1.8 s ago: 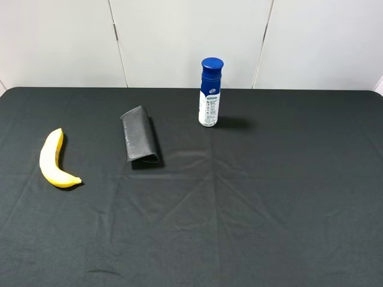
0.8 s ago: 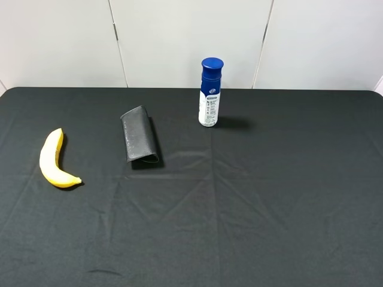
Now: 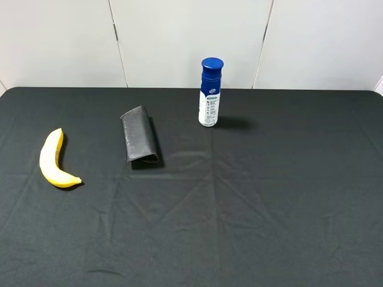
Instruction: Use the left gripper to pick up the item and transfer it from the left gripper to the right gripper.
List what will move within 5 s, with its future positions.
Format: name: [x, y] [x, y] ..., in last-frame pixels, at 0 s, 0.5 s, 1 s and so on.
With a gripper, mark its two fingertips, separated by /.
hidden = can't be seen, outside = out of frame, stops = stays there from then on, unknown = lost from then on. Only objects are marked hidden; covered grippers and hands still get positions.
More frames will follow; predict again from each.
yellow banana: [53, 161] [53, 161] [53, 161] [53, 161] [53, 161] [53, 161] [54, 160] [59, 159] [63, 157] [60, 152] [57, 148]
left gripper: outside outside [32, 154]/[0, 179] [64, 169]/[7, 195] [82, 173]/[33, 199] [76, 178]/[40, 198] [70, 183]/[46, 198] [67, 185]/[50, 197] [64, 185]/[48, 195] [54, 183]/[35, 191] [43, 181]/[22, 187]

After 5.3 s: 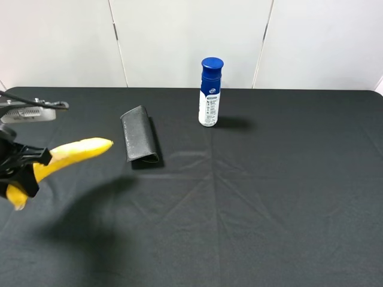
yellow banana: [56, 163] [56, 145] [94, 131] [148, 134] [192, 134] [209, 130] [211, 126] [210, 124] stops
left gripper: [34, 195]/[11, 199] [30, 175]/[8, 174] [63, 157]/[47, 149] [117, 153]/[107, 144] [162, 154]/[154, 143] [179, 151]/[170, 139] [183, 148]/[174, 136] [184, 147]/[176, 135] [186, 146]/[178, 134] [188, 156]/[189, 129] [182, 160]/[185, 125]
right gripper: outside outside outside [313, 129]/[352, 148] [286, 120]/[316, 140] [251, 126]/[276, 142] [234, 128]/[254, 140] [228, 124]/[242, 133] [223, 120]/[230, 127] stops

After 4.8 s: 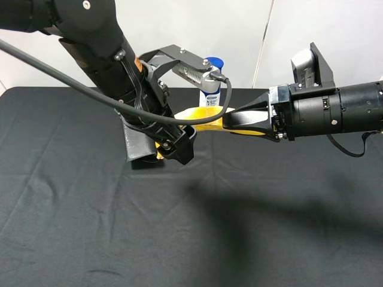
yellow banana: [208, 123] [208, 123] [208, 123] [208, 127] [213, 126] [217, 127] [221, 130] [226, 134] [233, 141] [263, 146] [295, 140]
left gripper: [189, 162]/[193, 130] [167, 156]/[167, 114] [86, 136]/[72, 78] outside outside outside outside outside outside outside outside
right gripper: [223, 120]/[230, 127] [223, 120]/[230, 127] [223, 120]/[230, 127] [224, 123]/[231, 130] [227, 123]/[234, 130] [229, 124]/[238, 131] [232, 127]/[241, 135] [234, 130]/[244, 138] [240, 136]/[250, 145] [273, 140]/[282, 151] [306, 132]/[315, 143]

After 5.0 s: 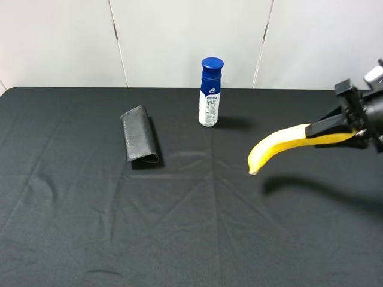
yellow banana: [295, 140] [291, 146] [287, 152] [285, 159] [291, 165] [295, 171] [296, 174] [298, 177] stops
right gripper: [306, 132]/[315, 143] [301, 137]/[310, 149] [296, 142]/[305, 154] [292, 146]/[302, 160] [290, 142]/[309, 164] [288, 139]/[314, 167] outside outside [370, 140]/[382, 164] outside outside

